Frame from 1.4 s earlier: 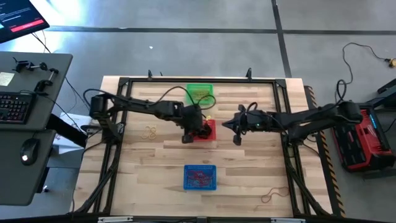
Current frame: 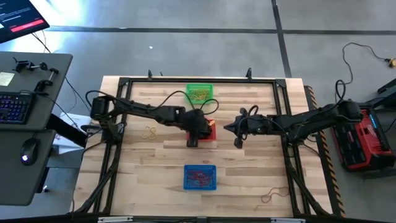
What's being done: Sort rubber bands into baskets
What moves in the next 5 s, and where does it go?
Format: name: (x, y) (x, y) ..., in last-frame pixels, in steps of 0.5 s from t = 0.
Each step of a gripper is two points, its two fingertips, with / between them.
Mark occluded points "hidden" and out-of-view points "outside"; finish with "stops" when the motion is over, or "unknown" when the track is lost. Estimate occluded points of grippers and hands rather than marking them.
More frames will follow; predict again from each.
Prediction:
red rubber band: (275, 195) (275, 195) (275, 195) hidden hidden hidden hidden hidden hidden hidden (236, 182)
robot's left gripper: (203, 130)/(203, 135) (205, 135)/(205, 135) (193, 135)/(193, 135) (192, 138)/(192, 138) stops
robot's right gripper: (224, 128)/(224, 128) (229, 142)/(229, 141) (244, 172)/(244, 166) (265, 196)/(265, 189) (274, 200)/(273, 193) (272, 197)/(271, 191) (271, 197)/(270, 192) (266, 193)/(265, 193) (246, 177)/(246, 177) (235, 174)/(235, 174) (242, 177)/(242, 176)

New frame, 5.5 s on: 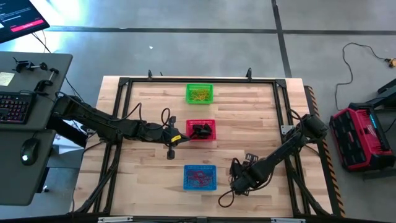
red rubber band: (235, 181) (235, 181) (234, 181) hidden (223, 176) (211, 176) (204, 177) stops
robot's left gripper: (190, 139)/(190, 140) (190, 140)/(190, 140) (190, 140)/(190, 140) (190, 139)/(190, 139) (188, 140)/(188, 140) (188, 141)/(188, 141) (188, 141)/(188, 141) (188, 141)/(188, 141) (188, 142)/(188, 142) (187, 139)/(187, 139) (176, 137)/(176, 137)
robot's right gripper: (242, 178)/(244, 171) (243, 178)/(245, 171) (244, 179)/(244, 178) (236, 172)/(236, 172) (221, 171)/(221, 171) (207, 169)/(207, 169) (202, 172)/(202, 172) (204, 172)/(204, 172) (205, 173)/(205, 169) (204, 173)/(204, 168) (208, 169)/(208, 169)

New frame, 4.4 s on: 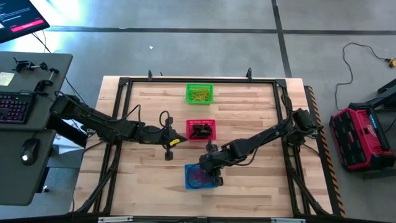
robot's left gripper: (187, 140)/(187, 140) (180, 137)/(180, 137) (162, 138)/(162, 138) (152, 133)/(154, 135) (150, 131)/(153, 134) (150, 133)/(152, 136) (153, 131)/(153, 132) (177, 113)/(177, 113) (191, 96)/(191, 96) (193, 88)/(193, 88) (194, 88)/(194, 88)
robot's right gripper: (205, 173)/(205, 167) (207, 171)/(207, 171) (217, 163)/(217, 163) (222, 157)/(222, 157) (223, 160)/(223, 160) (223, 160)/(223, 160) (223, 160)/(223, 160) (219, 151)/(219, 151) (217, 148)/(217, 148) stops

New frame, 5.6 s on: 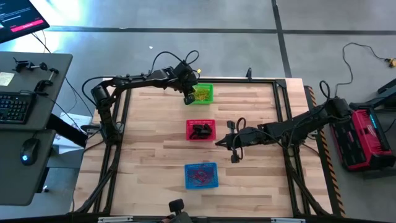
robot's left gripper: (194, 91)/(194, 91) (195, 91)/(195, 91) (192, 96)/(193, 97) (191, 90)/(192, 95) (197, 89)/(197, 89) (191, 96)/(191, 96) (189, 102)/(189, 102) (186, 108)/(186, 108) (172, 110)/(172, 110) (163, 113)/(163, 113) (156, 115)/(156, 115)
robot's right gripper: (216, 144)/(216, 144) (215, 143)/(215, 143) (215, 144)/(215, 144) (215, 144)/(215, 144) (214, 132)/(214, 132) (212, 125)/(212, 125) (222, 128)/(222, 128) (235, 126)/(235, 126) (239, 123)/(239, 123) (241, 121)/(241, 121) (241, 120)/(241, 120)

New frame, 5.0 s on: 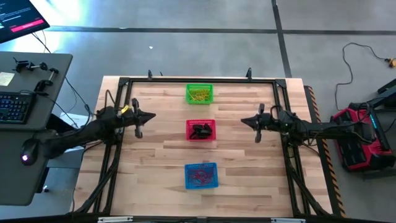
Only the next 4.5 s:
robot's right gripper: (241, 120)/(241, 120) (244, 112)/(244, 112) (244, 115)/(244, 115) stops

